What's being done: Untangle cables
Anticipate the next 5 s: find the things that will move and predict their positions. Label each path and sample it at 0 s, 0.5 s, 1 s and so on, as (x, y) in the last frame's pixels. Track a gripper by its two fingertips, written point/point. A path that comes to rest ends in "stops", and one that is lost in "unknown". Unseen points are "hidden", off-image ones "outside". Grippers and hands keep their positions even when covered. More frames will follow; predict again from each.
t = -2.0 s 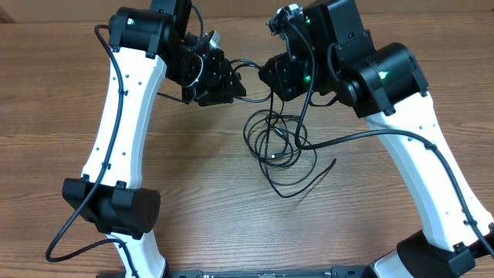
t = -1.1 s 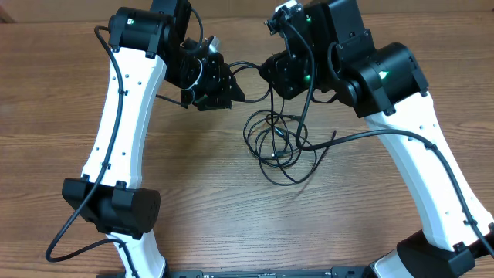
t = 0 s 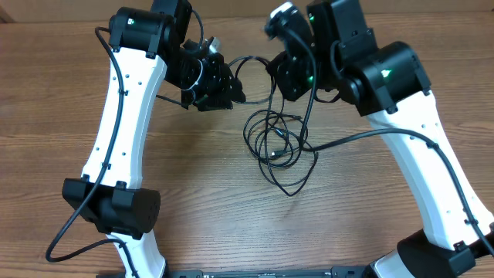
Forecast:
single black USB cable: (269, 117) (264, 115) (260, 113) (266, 108) (273, 103) (278, 99) (281, 100) (271, 108) (264, 111) (267, 108) (271, 108)
robot's left gripper: (233, 105)/(244, 98) (201, 105)/(213, 99) (219, 106)/(230, 98) (234, 106)/(244, 98) (237, 106)/(247, 98) (244, 107)/(254, 99) (251, 108)/(261, 100) (238, 110)/(249, 103) (226, 104)/(237, 97) (231, 106)/(242, 99) (239, 106)/(249, 98)
robot's right gripper: (273, 69)/(273, 69) (301, 53)/(302, 53) (271, 81)/(291, 71) (271, 81)/(286, 72) (275, 68)/(290, 59) (275, 64)/(290, 55) (280, 51)/(281, 50) (327, 32)/(328, 32) (282, 76)/(299, 76) (254, 82)/(278, 84) (257, 81)/(276, 87)

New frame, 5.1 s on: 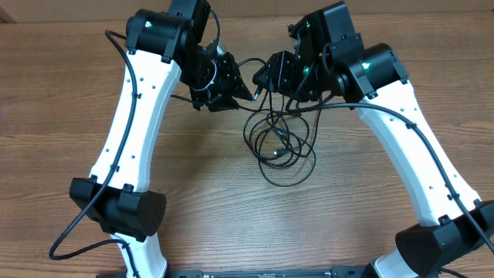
single black USB cable: (272, 107) (269, 111) (268, 114) (275, 113) (282, 115) (288, 121) (294, 131) (300, 140) (302, 151) (303, 161) (303, 161)
robot's left gripper: (239, 105)/(250, 97) (232, 105)/(243, 98) (217, 105)/(230, 100) (235, 101)/(247, 98) (245, 107)/(257, 102) (241, 103)/(251, 97) (214, 109)/(246, 95) (214, 112)/(252, 98) (214, 113)/(255, 105) (201, 110)/(243, 101) (200, 108)/(242, 99)
robot's right gripper: (258, 82)/(273, 87) (270, 84)/(270, 84) (328, 61)/(351, 72) (282, 91)/(311, 85) (268, 100)/(295, 83) (285, 91)/(285, 91) (301, 43)/(301, 43) outside (325, 16)/(335, 20) (321, 76)/(355, 82) (321, 92)/(350, 95)

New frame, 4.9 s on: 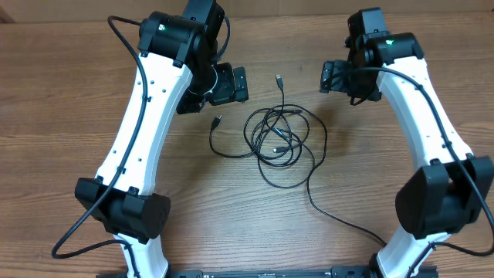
single black USB cable: (303, 161) (303, 161) (303, 161) (302, 161) (295, 137) (311, 120) (344, 117) (349, 117) (349, 117) (349, 117) (360, 98)
robot's left gripper: (200, 109)/(242, 99) (200, 108)/(242, 99) (200, 106)/(242, 97) (200, 106)/(242, 97) (200, 106)/(241, 97) (202, 106)/(243, 97) (215, 109)/(256, 99) stops
robot's right gripper: (323, 88)/(356, 93) (317, 111)/(343, 113) (320, 126)/(334, 128) (323, 131)/(325, 131) (327, 112)/(327, 112) (344, 61)/(344, 61) (330, 59)/(346, 60) (373, 67)/(411, 82) (366, 86)/(388, 94) (368, 99)/(381, 103) (382, 79)/(382, 79)

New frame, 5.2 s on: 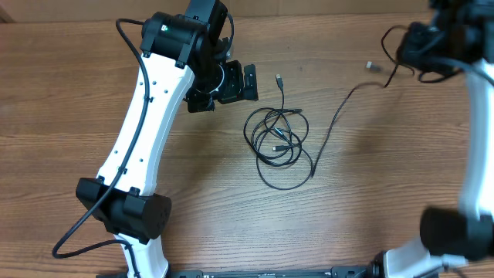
single black USB cable: (368, 85) (368, 89) (345, 103) (321, 117) (296, 112) (286, 111) (286, 110) (282, 109) (284, 110) (293, 114) (300, 94)
robot's left gripper: (216, 107)/(256, 97) (243, 105)/(279, 97) (280, 93)/(303, 91) (296, 72)/(316, 52) (296, 76)/(314, 44) (303, 68)/(309, 56) (303, 73)/(313, 53) (304, 67)/(309, 57) (301, 65)/(307, 55) (303, 59)/(303, 59) (307, 40)/(307, 40)
robot's right gripper: (402, 52)/(402, 52) (397, 56)/(397, 56) (383, 65)/(383, 65) (333, 83)/(333, 83) (302, 84)/(302, 84) (291, 85)/(291, 85) (293, 79)/(293, 79) (293, 73)/(293, 73) (298, 74)/(298, 74) (297, 75)/(297, 75) (296, 73)/(319, 69)

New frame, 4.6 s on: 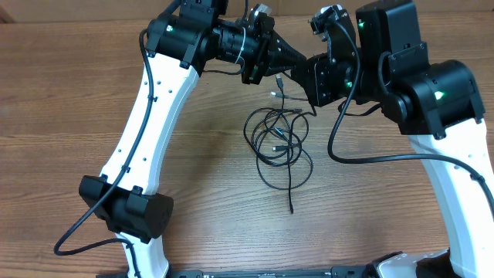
single black USB cable: (296, 114) (301, 89) (272, 42) (232, 49) (158, 61) (104, 90) (68, 128) (53, 128) (73, 116) hidden hidden
robot's left gripper: (303, 59)/(303, 59) (306, 30)/(306, 30) outside outside outside (60, 33)/(61, 33) outside (10, 58)/(10, 58) (33, 58)/(33, 58) outside (46, 41)/(46, 41)
robot's right gripper: (296, 75)/(298, 74) (308, 69)/(338, 67) (367, 66)/(406, 74) (367, 66)/(406, 74) (364, 65)/(402, 74) (360, 64)/(396, 73) (360, 65)/(396, 74) (359, 63)/(394, 73) (358, 67)/(392, 76) (358, 71)/(392, 80) (358, 72)/(392, 81)

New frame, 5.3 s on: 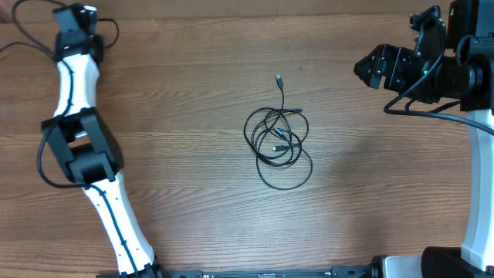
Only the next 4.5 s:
single black USB cable: (58, 45) (55, 32) (75, 40) (50, 54) (35, 62) (51, 67) stops
robot's left gripper: (81, 42)/(81, 42) outside outside (49, 12)/(49, 12) (38, 22)/(38, 22) (73, 45)/(86, 47) (88, 36)/(124, 33) (60, 97)/(93, 77) (23, 142)/(50, 115) outside/(25, 126)
robot's right gripper: (358, 72)/(392, 81) (358, 74)/(392, 81) (357, 76)/(392, 83) (357, 79)/(392, 85) (357, 79)/(392, 86) (357, 82)/(392, 88) (357, 84)/(392, 91) stops

